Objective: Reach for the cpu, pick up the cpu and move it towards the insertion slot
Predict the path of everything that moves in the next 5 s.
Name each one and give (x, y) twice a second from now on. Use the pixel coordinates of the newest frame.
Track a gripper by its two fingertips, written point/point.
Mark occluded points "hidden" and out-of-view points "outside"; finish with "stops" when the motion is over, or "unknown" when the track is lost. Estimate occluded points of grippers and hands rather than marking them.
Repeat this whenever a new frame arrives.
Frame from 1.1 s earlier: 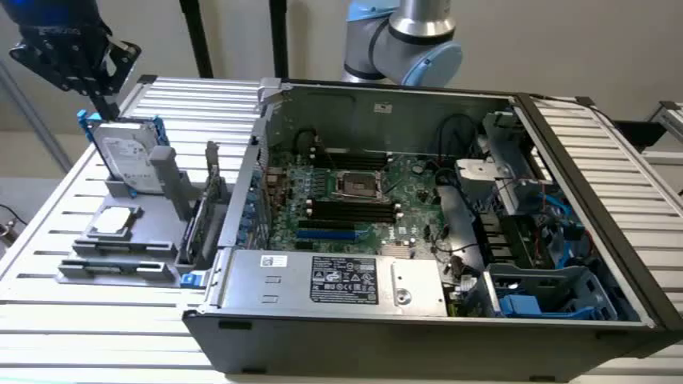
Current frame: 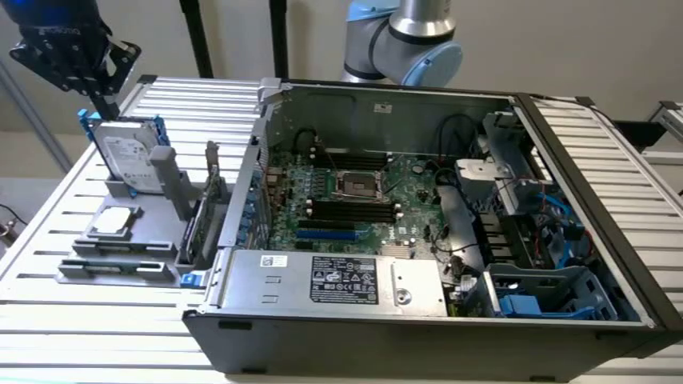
black two-finger gripper: (107, 119)/(114, 117) (96, 123)/(104, 121) (86, 127)/(94, 125) (75, 131)/(84, 129) (65, 135)/(74, 133) (59, 137)/(67, 135) (55, 137)/(67, 135) (48, 136)/(73, 135) (40, 135)/(80, 136) (37, 137)/(86, 139) (42, 143)/(89, 144)

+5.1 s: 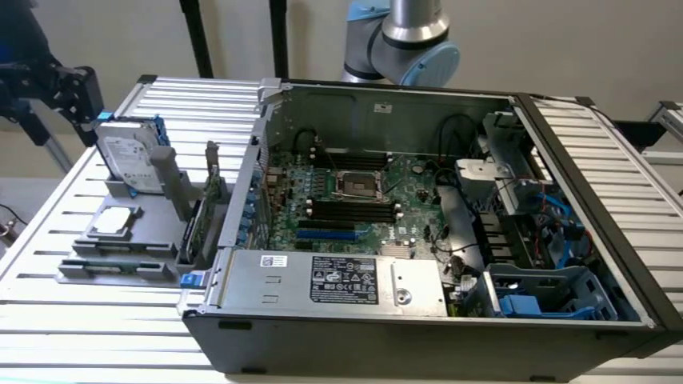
black two-finger gripper: (43, 144)/(90, 145) (47, 149)/(93, 150) (51, 155)/(96, 156) (55, 160)/(99, 161) (58, 165)/(102, 166) (62, 170)/(104, 171) (64, 175)/(107, 176) (67, 180)/(109, 182) (69, 186)/(111, 188) (71, 191)/(113, 192) (74, 196)/(115, 197)

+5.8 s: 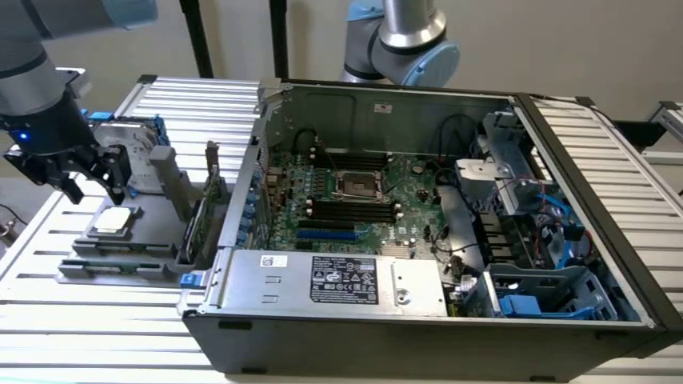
black two-finger gripper: (78, 203)/(118, 204) (81, 206)/(120, 207) (83, 209)/(123, 210) (85, 212)/(125, 214) (87, 215)/(126, 216) (89, 216)/(128, 218) (91, 218)/(129, 219) stops

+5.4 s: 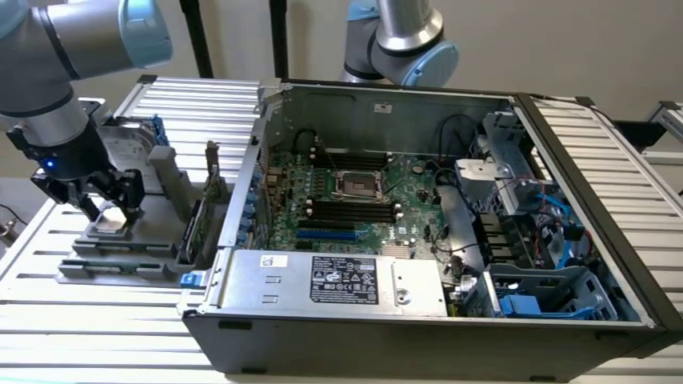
silver square CPU: (112, 220) (112, 220) (112, 220) (112, 220) (112, 220) (111, 218) (110, 217) (108, 213) (102, 204) (97, 194) (95, 184)
black two-finger gripper: (95, 221)/(131, 222) (96, 221)/(131, 222) (97, 221)/(130, 222) (97, 221)/(130, 223) (98, 221)/(129, 223) (97, 220)/(129, 222) (97, 218)/(128, 220) (94, 214)/(126, 216) (89, 205)/(121, 207) (83, 195)/(116, 198) (81, 185)/(114, 187)

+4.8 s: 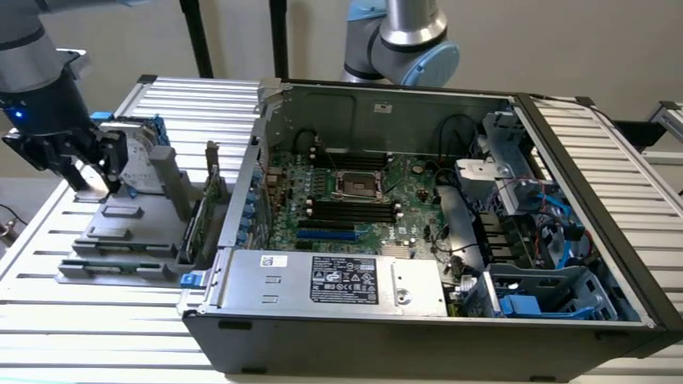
silver square CPU: (94, 189) (96, 177) (98, 166) (105, 154) (115, 142) (130, 135) (146, 132) (163, 130) (181, 128) (200, 125) (219, 123)
black two-finger gripper: (80, 190)/(113, 192) (82, 178)/(116, 180) (84, 167)/(118, 169) (90, 155)/(126, 157) (99, 143)/(137, 145) (114, 136)/(152, 139) (129, 132)/(168, 135) (146, 129)/(186, 133) (163, 127)/(203, 131) (181, 125)/(222, 128) (200, 123)/(240, 126)

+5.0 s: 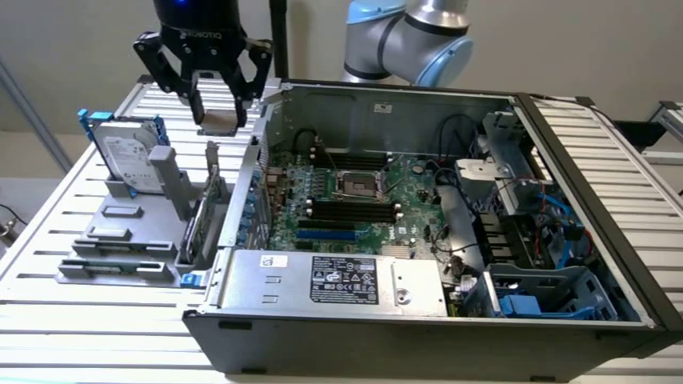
silver square CPU: (219, 123) (237, 122) (257, 121) (276, 120) (296, 119) (312, 119) (328, 119) (343, 118) (353, 116) (362, 114) (371, 112)
black two-finger gripper: (200, 123)/(240, 126) (218, 122)/(259, 125) (237, 122)/(278, 126) (256, 122)/(297, 125) (275, 122)/(316, 125) (292, 121)/(332, 124) (310, 121)/(348, 123) (325, 120)/(362, 122) (335, 118)/(371, 120) (344, 116)/(380, 118) (353, 114)/(388, 116)

